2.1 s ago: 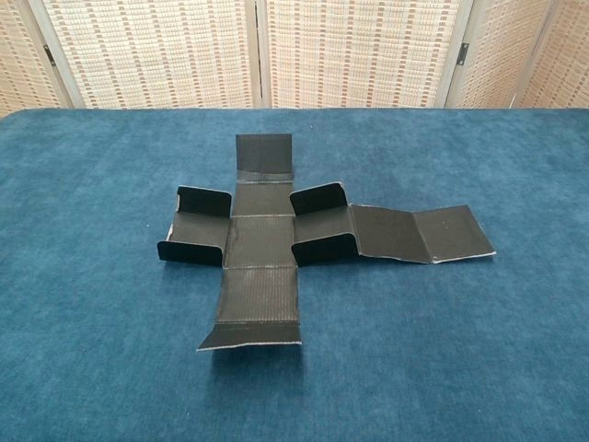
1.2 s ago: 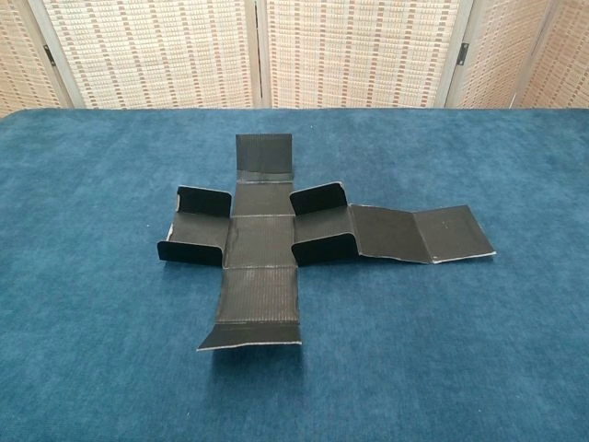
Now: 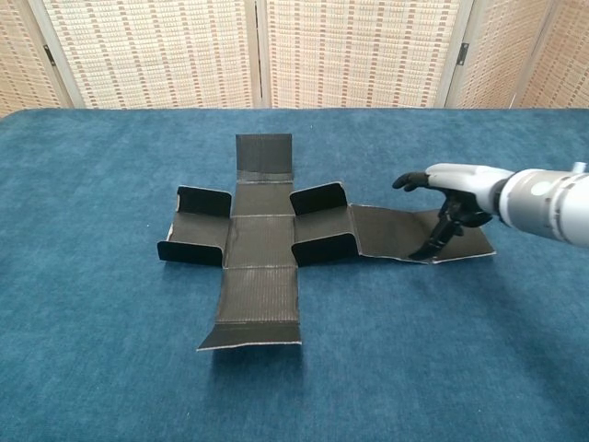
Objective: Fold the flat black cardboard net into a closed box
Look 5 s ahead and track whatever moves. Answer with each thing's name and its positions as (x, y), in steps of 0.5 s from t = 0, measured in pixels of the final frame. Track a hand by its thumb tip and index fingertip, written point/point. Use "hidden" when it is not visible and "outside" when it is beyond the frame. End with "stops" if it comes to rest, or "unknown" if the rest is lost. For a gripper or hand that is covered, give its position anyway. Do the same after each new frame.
black cardboard box: (300, 239) (300, 239) (297, 237) (293, 233) (290, 235) (286, 234) (285, 233) (286, 233) (288, 236) (283, 234) (276, 234)
left robot hand: outside outside outside (0, 195)/(22, 112) (84, 200)/(110, 117) (139, 225)/(169, 146) (170, 241)/(201, 161) (199, 249)/(228, 162) (222, 254)/(249, 165) (226, 272)/(246, 185) (231, 280)/(249, 199)
right robot hand: (411, 257)/(394, 186) (387, 264)/(372, 197) (378, 257)/(364, 193) (368, 241)/(356, 181) (374, 236)/(355, 171) (375, 228)/(349, 158) (373, 228)/(343, 157) (362, 224)/(322, 160) (344, 206)/(281, 154) (327, 197)/(249, 155) (321, 199)/(242, 151)

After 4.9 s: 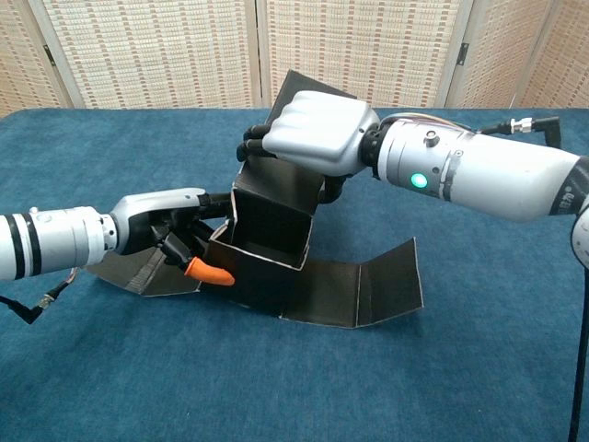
black cardboard box: (276, 234) (274, 234) (259, 211) (226, 118) (219, 78) (217, 87) (219, 112) (232, 148) (241, 180) (252, 216) (254, 224)
left robot hand: (232, 281)/(248, 199) (229, 278)/(251, 202) (208, 234)/(230, 172) (187, 122)/(208, 96) (185, 72)/(202, 55) (186, 82)/(204, 62) (190, 118)/(208, 90) (200, 171)/(217, 124) (216, 221)/(232, 160) (231, 262)/(245, 192) (235, 272)/(247, 202)
right robot hand: (318, 199)/(240, 157) (333, 197)/(248, 126) (414, 118)/(431, 0) (517, 107)/(557, 0) (409, 83)/(422, 0) (315, 60)/(306, 0) (284, 76)/(267, 0) (274, 85)/(234, 2) (294, 149)/(234, 79) (325, 253)/(244, 158) (316, 257)/(235, 168)

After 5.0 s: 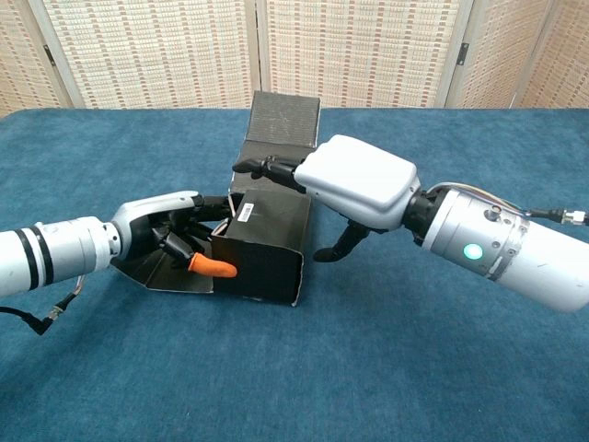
black cardboard box: (254, 224) (254, 230) (259, 234) (263, 235) (265, 235) (266, 235) (267, 237) (271, 233) stops
left robot hand: (235, 272)/(247, 202) (234, 280)/(248, 204) (235, 288)/(251, 209) (236, 292)/(254, 211) (238, 292)/(256, 213) (239, 293)/(257, 215) (238, 293)/(255, 218) (235, 284)/(246, 211) (219, 269)/(239, 186) (192, 241)/(215, 150) (183, 229)/(206, 135)
right robot hand: (316, 257)/(235, 168) (306, 262)/(236, 199) (309, 269)/(247, 213) (318, 272)/(261, 217) (315, 266)/(264, 219) (309, 270)/(271, 234) (313, 275)/(275, 242) (329, 262)/(288, 228) (361, 257)/(293, 181) (399, 274)/(365, 165) (335, 285)/(328, 203)

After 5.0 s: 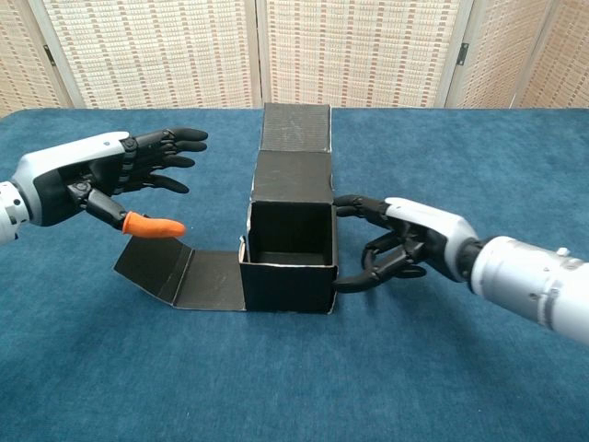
black cardboard box: (271, 231) (267, 231) (262, 184) (260, 103) (302, 112) (290, 159) (282, 170) (279, 185) (278, 207) (276, 228) (278, 230)
left robot hand: (183, 229)/(206, 135) (173, 227)/(197, 132) (150, 189)/(176, 118) (187, 319)/(221, 277) (215, 215)/(237, 172) (201, 140)/(225, 96) (210, 158)/(243, 110) (219, 189)/(251, 154) (230, 230)/(257, 208) (233, 266)/(260, 246) (235, 276)/(256, 264)
right robot hand: (335, 285)/(328, 203) (299, 296)/(315, 213) (282, 229)/(306, 172) (281, 138)/(308, 103) (334, 151)/(361, 120) (320, 200)/(346, 155) (308, 219)/(331, 163) (302, 240)/(321, 176) (296, 267)/(311, 195) (294, 286)/(306, 212) (295, 297)/(310, 219)

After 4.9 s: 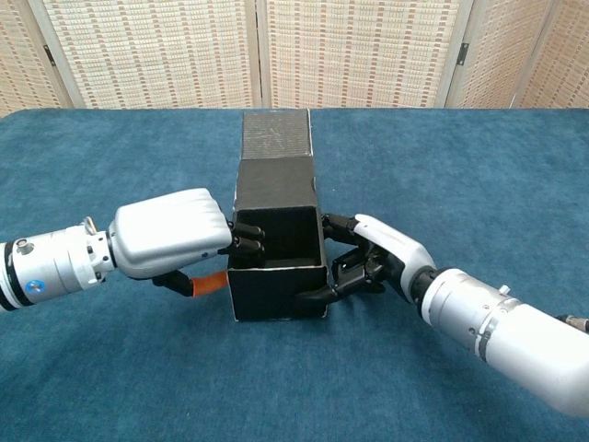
black cardboard box: (278, 230) (275, 227) (265, 211) (255, 212) (255, 212) (256, 215) (262, 217) (265, 215) (254, 196) (246, 184) (229, 233)
left robot hand: (236, 276)/(257, 263) (233, 271)/(254, 255) (218, 242)/(257, 192) (188, 205)/(227, 121) (177, 236)/(210, 150) (194, 267)/(220, 189) (222, 274)/(237, 199) (236, 272)/(247, 202) (220, 262)/(231, 182) (216, 271)/(229, 193) (208, 269)/(225, 192)
right robot hand: (294, 297)/(310, 219) (293, 293)/(308, 217) (282, 273)/(298, 202) (268, 268)/(287, 200) (275, 289)/(290, 203) (316, 258)/(325, 169) (350, 191)/(361, 103) (367, 196)/(382, 121) (308, 172)/(318, 128) (267, 120)/(262, 78) (224, 188)/(225, 130)

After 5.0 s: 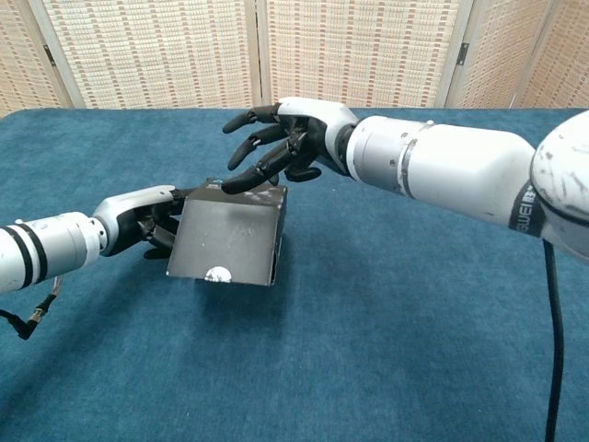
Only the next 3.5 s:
left robot hand: (208, 269)/(225, 192) (204, 258)/(219, 187) (202, 265)/(217, 184) (150, 267)/(179, 185) (102, 201)/(118, 117) (83, 190)/(97, 100) (44, 185)/(55, 87) (3, 185)/(13, 83)
right robot hand: (224, 188)/(225, 130) (232, 218)/(218, 143) (243, 232)/(223, 154) (240, 240)/(213, 162) (250, 250)/(204, 173) (253, 225)/(219, 173) (304, 186)/(273, 129) (378, 150)/(342, 63)

